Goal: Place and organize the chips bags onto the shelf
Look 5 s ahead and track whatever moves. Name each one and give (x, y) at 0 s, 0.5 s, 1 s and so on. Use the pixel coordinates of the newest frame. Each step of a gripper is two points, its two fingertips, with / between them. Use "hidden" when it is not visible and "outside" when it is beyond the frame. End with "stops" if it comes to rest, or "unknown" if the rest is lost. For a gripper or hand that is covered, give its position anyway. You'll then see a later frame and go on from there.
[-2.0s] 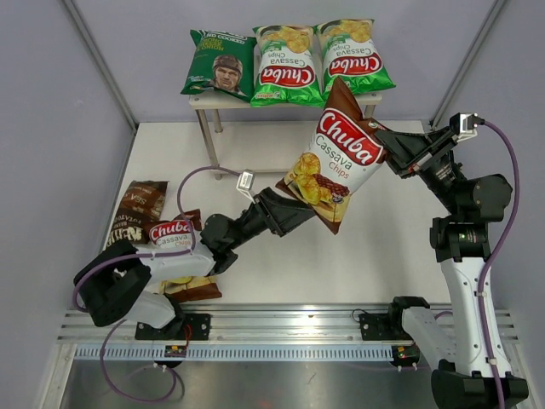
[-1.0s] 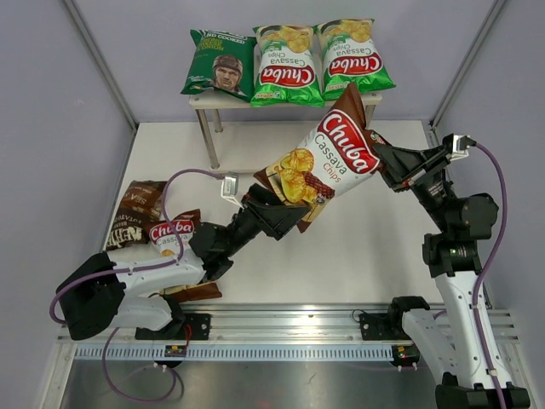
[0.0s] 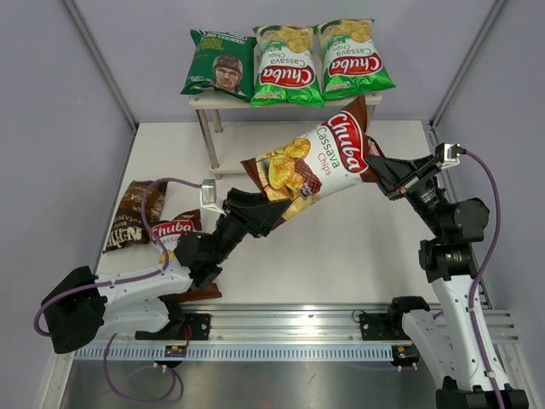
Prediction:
brown Chuba cassava chips bag: (313, 162) (308, 165) (299, 174) (290, 184) (277, 160) (258, 148) (249, 144) (248, 138) (247, 136) (245, 135) (242, 134)
robot's left gripper: (286, 191)/(289, 198) (282, 194)/(284, 199) (273, 205)/(278, 209) (272, 204)/(279, 205) (266, 179)/(272, 177) (251, 165)/(256, 161) (246, 160)/(251, 155) (244, 162)/(247, 156) (244, 164)/(246, 158) stops
robot's right gripper: (367, 156)/(366, 158) (362, 152)/(356, 158) (365, 156)/(370, 162) (375, 173)/(390, 176) (385, 187)/(405, 187) (389, 197)/(410, 195) (381, 198)/(398, 195) (379, 196)/(395, 193) (378, 196)/(395, 193) (374, 202)/(387, 196) (370, 208)/(382, 200)

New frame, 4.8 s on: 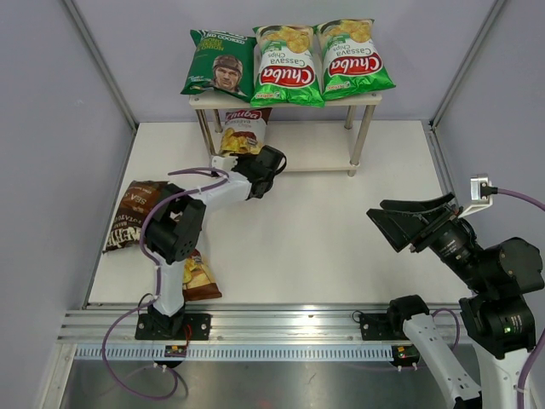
brown Chuba cassava chips bag: (183, 256) (183, 256) (183, 256) (183, 256) (183, 256) (183, 256) (183, 256) (183, 256) (189, 257) (196, 256) (199, 254)
robot's left gripper: (245, 161)/(246, 154) (240, 162)/(240, 156) (237, 166)/(239, 148) (237, 175)/(242, 149) (235, 180)/(244, 154) (220, 184)/(234, 159) (187, 205)/(212, 186) (151, 246)/(173, 222) (163, 261)/(180, 237) (179, 257)/(185, 240) (184, 250)/(186, 241)
robot's right gripper: (370, 208)/(382, 200) (370, 207)/(382, 199) (368, 206)/(381, 198) (367, 204)/(380, 197) (366, 206)/(378, 197) (362, 212)/(376, 199) (354, 217)/(369, 207) (353, 224)/(367, 214) (352, 224)/(367, 213) (346, 215)/(360, 208) (337, 210)/(349, 208)

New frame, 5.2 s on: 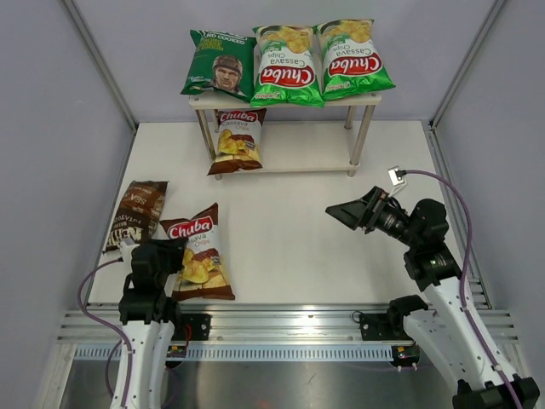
brown Chuba cassava chips bag: (198, 254) (192, 234) (182, 204) (181, 193) (185, 194) (189, 198) (208, 217) (226, 236) (234, 242) (226, 223) (214, 190)
robot's left gripper: (183, 246)/(185, 238) (177, 229)/(177, 223) (166, 202)/(164, 197) (166, 192)/(163, 188) (167, 193)/(164, 188) (169, 194)/(165, 189) (167, 191)/(168, 174) (206, 197)/(213, 216) (215, 219)/(217, 231) (197, 208)/(198, 209) (173, 175)/(172, 176)
robot's right gripper: (327, 209)/(337, 210) (290, 228)/(297, 229) (250, 251)/(255, 240) (225, 234)/(227, 220) (218, 233)/(219, 220) (210, 239)/(211, 231) (220, 248)/(220, 244) (252, 268)/(251, 263) (265, 275)/(263, 270) (267, 258)/(271, 230) (270, 227)/(274, 211)

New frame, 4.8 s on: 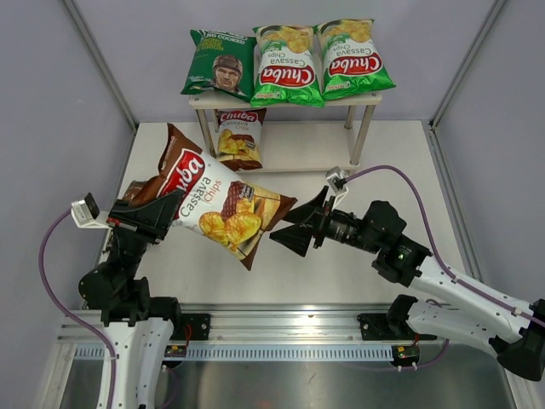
brown Chuba cassava chips bag: (217, 199) (210, 183) (210, 182) (221, 185) (252, 191) (292, 193) (312, 166) (313, 143) (292, 142) (288, 141) (288, 138)
robot's left gripper: (179, 185)/(178, 186) (168, 172)/(166, 174) (168, 173)/(166, 174) (177, 173)/(170, 181) (175, 189)/(184, 181) (168, 211)/(192, 199) (176, 222)/(203, 217) (173, 223)/(200, 220) stops
robot's right gripper: (271, 233)/(282, 215) (255, 221)/(254, 205) (241, 213)/(244, 199) (246, 211)/(248, 204) (271, 223)/(275, 217) (301, 215)/(306, 215) (320, 181)/(325, 186) (315, 155)/(319, 161) (291, 158)/(295, 164) (287, 157)/(291, 164) (286, 154)/(290, 161)

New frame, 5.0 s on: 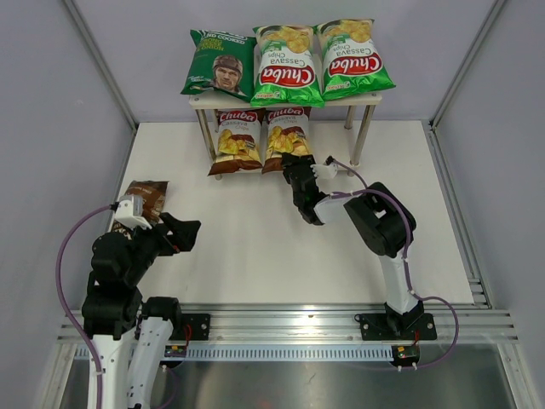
dark brown Kettle sea salt chips bag: (136, 215) (136, 215) (136, 215) (136, 215) (136, 215) (136, 215) (139, 213) (165, 207) (199, 211) (209, 212) (212, 217)
robot's left gripper: (171, 224)/(198, 221) (171, 224)/(198, 222) (171, 224)/(198, 222) (168, 227)/(196, 218) (151, 218)/(179, 202) (106, 211)/(127, 187) (112, 223)/(133, 203) (164, 216)/(179, 195) (177, 208)/(197, 188) (187, 199)/(206, 186) (197, 207)/(212, 195)
robot's right gripper: (286, 154)/(290, 161) (283, 153)/(291, 168) (282, 164)/(293, 181) (285, 157)/(299, 170) (297, 205)/(314, 203) (308, 231)/(327, 220) (310, 237)/(328, 224) (310, 237)/(328, 225) (310, 238)/(329, 226) (307, 241)/(325, 229) (307, 243)/(324, 230)

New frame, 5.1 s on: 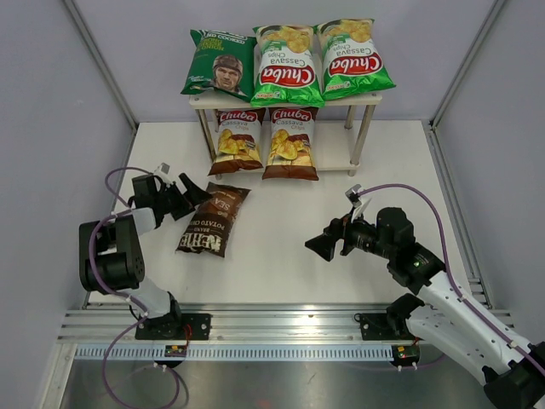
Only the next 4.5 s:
dark brown Kettle sea salt chips bag: (214, 219) (214, 221) (222, 232) (218, 237) (203, 230) (197, 211) (194, 192) (190, 189) (187, 191) (214, 197)
robot's left gripper: (195, 207)/(211, 195) (199, 211)/(216, 200) (211, 225)/(228, 214) (206, 220)/(209, 217) (195, 225)/(196, 225) (179, 206)/(179, 206) (175, 191)/(174, 191) (176, 188)/(175, 187) (173, 191)/(173, 191) (184, 193)/(176, 186)
robot's right gripper: (306, 243)/(324, 230) (305, 244)/(322, 231) (305, 244)/(322, 231) (305, 243)/(322, 230) (299, 241)/(316, 230) (266, 239)/(278, 238) (227, 235)/(241, 225) (201, 231)/(216, 217) (202, 230)/(208, 222) (225, 231)/(227, 227)

